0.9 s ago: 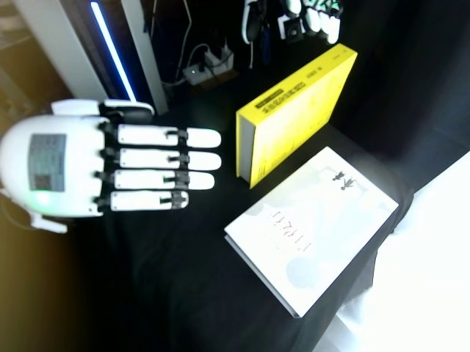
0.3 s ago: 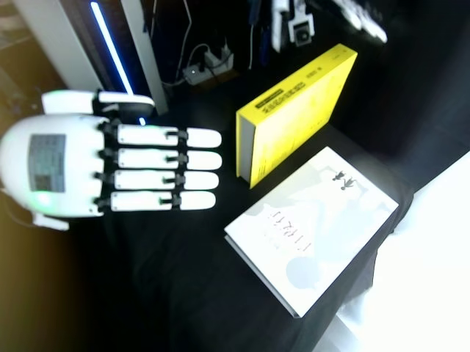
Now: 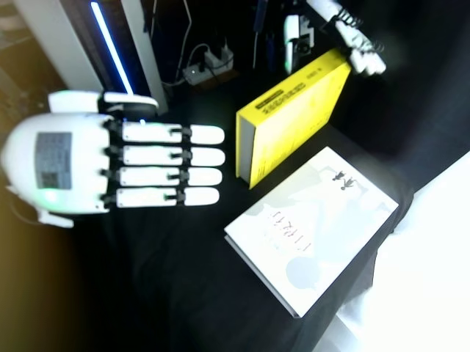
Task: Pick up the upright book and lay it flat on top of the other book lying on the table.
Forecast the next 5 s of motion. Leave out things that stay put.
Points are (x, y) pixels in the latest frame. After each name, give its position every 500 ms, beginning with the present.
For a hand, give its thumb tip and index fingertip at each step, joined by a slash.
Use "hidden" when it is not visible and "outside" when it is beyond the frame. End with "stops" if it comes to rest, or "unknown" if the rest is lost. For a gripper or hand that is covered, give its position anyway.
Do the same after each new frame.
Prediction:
yellow book: (289, 114) (265, 109) (253, 99) (245, 88) (239, 82) (246, 87) (277, 106) (304, 171) (319, 195) (319, 183) (330, 186)
left robot hand: (156, 105)/(223, 135) (151, 74)/(221, 83) (163, 70)/(226, 70) (183, 78)/(235, 73) (190, 83)/(237, 74) (188, 83)/(240, 70) (215, 79)/(274, 56) (277, 136)/(342, 135) (293, 170)/(350, 178) (275, 175)/(317, 188) (263, 164)/(322, 197)
right robot hand: (289, 72)/(359, 71) (271, 50)/(310, 65) (257, 34)/(287, 51) (246, 20)/(275, 34) (239, 10)/(268, 22) outside outside (235, 25)/(325, 6) (236, 23)/(325, 7) (237, 19)/(325, 7) (238, 15)/(326, 8)

